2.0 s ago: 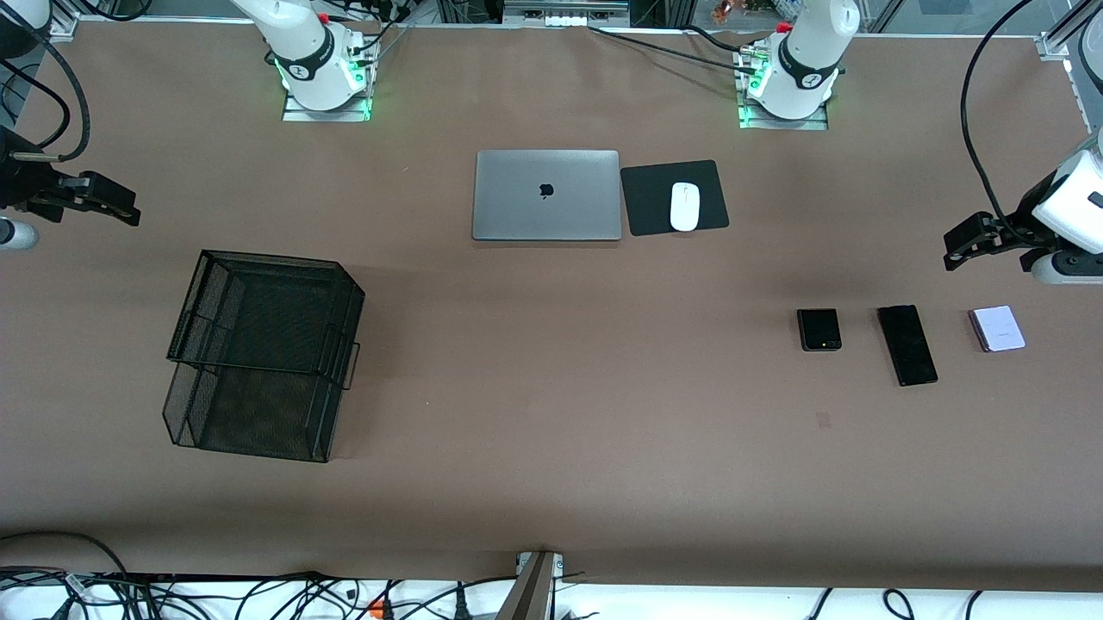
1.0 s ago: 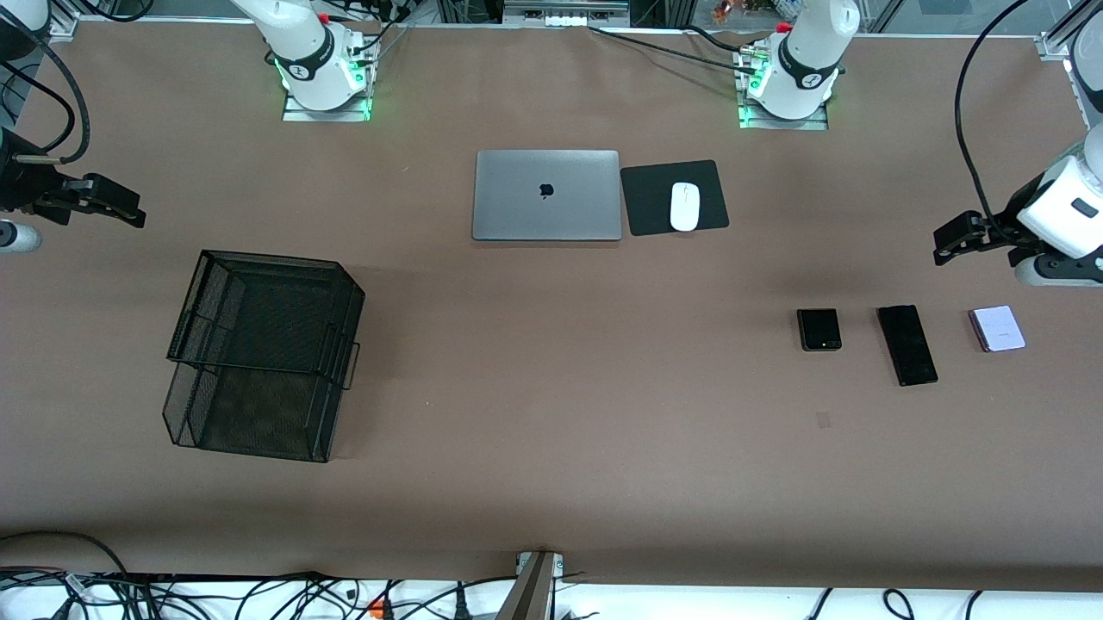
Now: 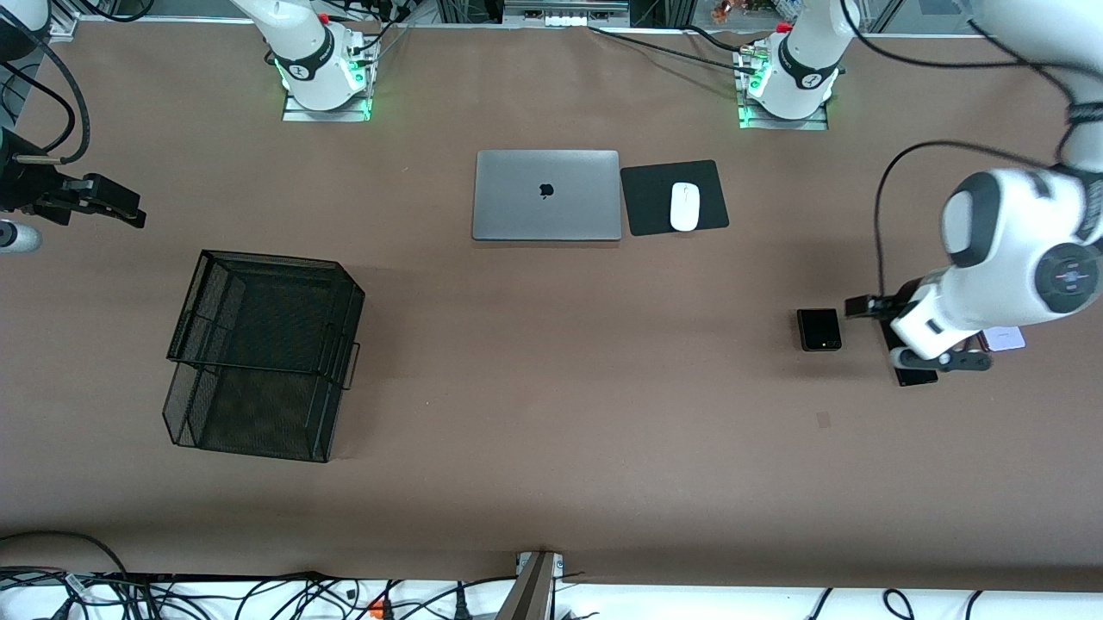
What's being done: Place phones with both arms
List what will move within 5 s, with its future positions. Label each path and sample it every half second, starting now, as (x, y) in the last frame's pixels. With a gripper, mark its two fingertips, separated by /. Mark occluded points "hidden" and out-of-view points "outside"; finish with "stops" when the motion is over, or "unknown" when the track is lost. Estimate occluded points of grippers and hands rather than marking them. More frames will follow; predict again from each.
small square black phone: (819, 329) (819, 329) (819, 329) (819, 329) (822, 334) (700, 324) (587, 316) (548, 320) stops
robot's left gripper: (849, 313)/(901, 315) (809, 333)/(853, 333) (798, 334)/(841, 333) (793, 334)/(834, 333) (805, 339)/(841, 338) (735, 325)/(774, 330) (558, 318)/(595, 323) (531, 322)/(573, 326) (660, 330)/(708, 322) (841, 335)/(894, 324) (902, 355)/(951, 348)
robot's right gripper: (71, 218)/(140, 222) (71, 219)/(140, 222) (71, 219)/(140, 222) (71, 219)/(140, 222) (71, 219)/(140, 222) (71, 219)/(140, 222) (71, 219)/(140, 222) (72, 219)/(140, 222) (154, 241)/(220, 236) (382, 246)/(443, 240) (533, 274)/(585, 269)

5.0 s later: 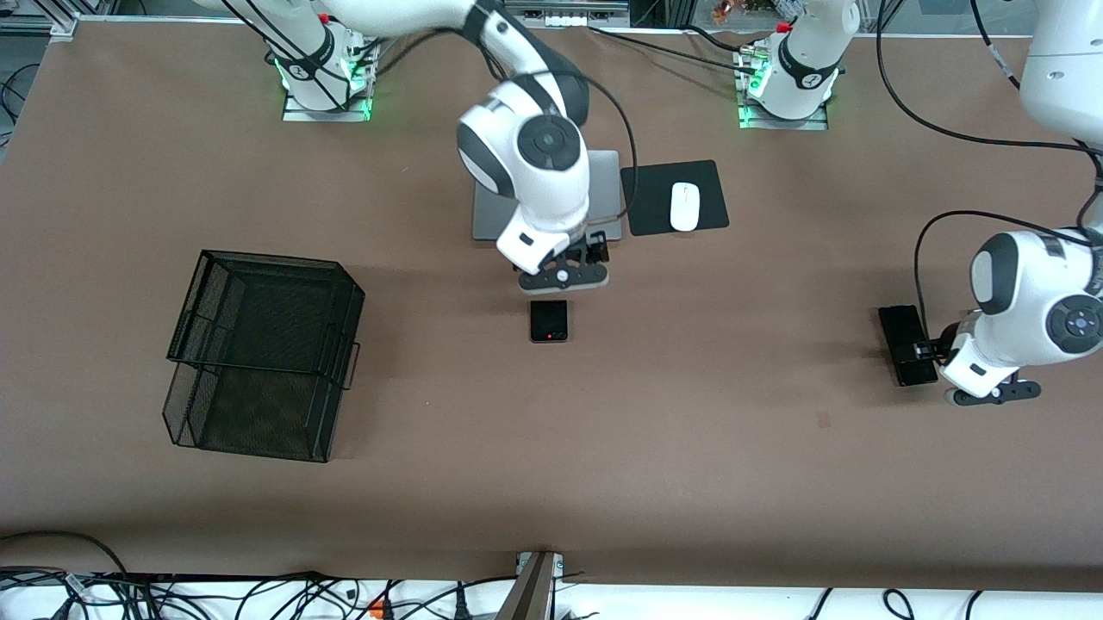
small square black phone: (548, 320) (548, 320) (548, 320) (548, 320) (529, 319) (387, 309) (246, 300) (233, 305) stops
long black smartphone: (907, 344) (905, 344) (897, 343) (888, 342) (861, 339) (713, 327) (565, 315) (547, 311) (538, 308) stops
robot's left gripper: (901, 355)/(950, 348) (884, 350)/(928, 346) (884, 348)/(925, 344) (879, 345)/(916, 343) (848, 341)/(885, 341) (693, 339)/(729, 338) (544, 317)/(579, 316) (534, 315)/(576, 313) (732, 342)/(780, 336) (910, 325)/(954, 317) (988, 321)/(1033, 314)
robot's right gripper: (534, 275)/(585, 270) (527, 312)/(573, 308) (525, 326)/(569, 321) (529, 328)/(566, 324) (517, 325)/(555, 323) (384, 310)/(431, 310) (221, 301)/(267, 301) (203, 305)/(245, 308) (186, 312)/(239, 316) (190, 302)/(251, 302) (391, 270)/(449, 272)

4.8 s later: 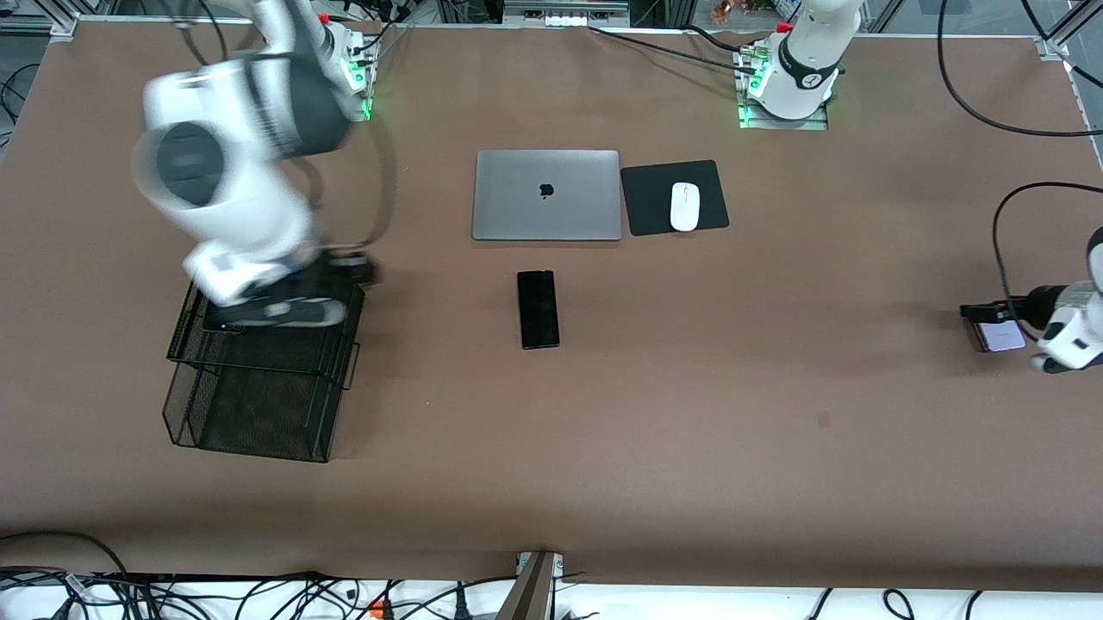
long black smartphone: (538, 308) (538, 308) (538, 308) (538, 308) (538, 308) (538, 308) (534, 308) (487, 304) (377, 293) (284, 301) (284, 313)
lilac folded phone: (996, 329) (996, 329) (996, 329) (996, 329) (994, 322) (991, 316) (972, 312) (825, 324) (660, 324) (554, 305) (542, 298)
robot's left gripper: (963, 310)/(1006, 301) (1000, 333)/(1047, 328) (986, 333)/(1031, 329) (983, 333)/(1026, 328) (978, 333)/(1014, 328) (973, 325)/(1009, 321) (955, 315)/(994, 312) (810, 324)/(849, 322) (625, 329)/(663, 328) (528, 300)/(564, 305) (565, 311)/(610, 313)
robot's right gripper: (298, 284)/(358, 286) (491, 270)/(545, 268) (525, 306)/(572, 299) (520, 320)/(563, 312) (517, 322)/(560, 314) (514, 323)/(557, 316) (520, 323)/(556, 317) (479, 317)/(520, 314) (337, 308)/(383, 307) (257, 311)/(301, 311) (257, 313)/(309, 314)

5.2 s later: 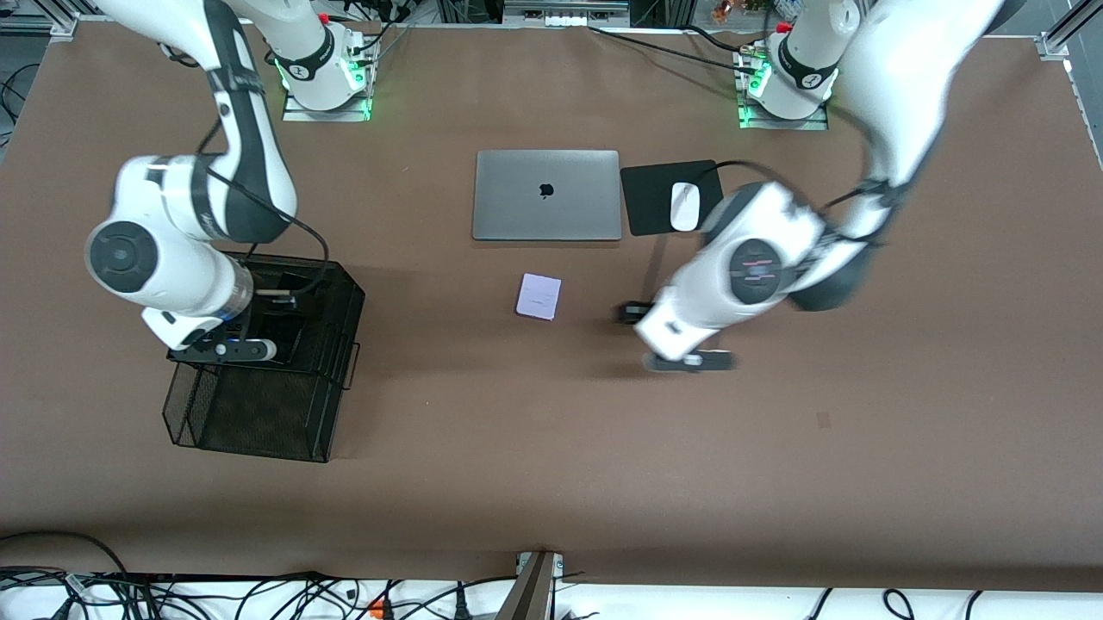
lilac folded phone: (538, 296) (538, 296) (538, 296) hidden hidden hidden hidden (510, 289) (388, 308) (249, 358) (220, 384)
robot's left gripper: (622, 319)/(671, 320) (785, 307)/(842, 317) (922, 279)/(995, 286) (939, 254)/(1012, 257) (936, 255)/(1009, 258) stops
robot's right gripper: (252, 311)/(304, 312) (253, 293)/(313, 294) (420, 272)/(474, 286) (521, 278)/(567, 292) (519, 300)/(562, 313) (516, 304)/(559, 315) (521, 305)/(557, 313) (506, 297)/(545, 306) (359, 316)/(406, 318) (207, 372)/(257, 367) (211, 422)/(258, 416)

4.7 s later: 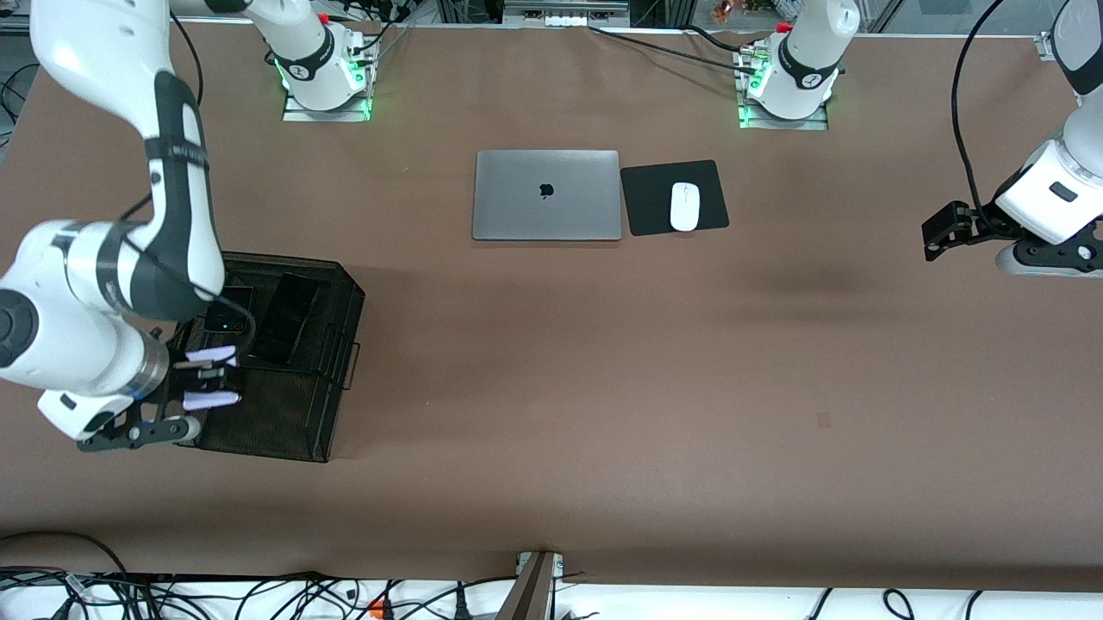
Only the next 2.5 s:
lilac folded phone: (210, 377) (224, 387) (238, 398) (250, 406) stops
robot's right gripper: (186, 394)/(236, 388) (221, 421)/(266, 415) (216, 421)/(267, 416) (150, 364)/(208, 360) (113, 293)/(176, 288) (83, 244)/(150, 241)

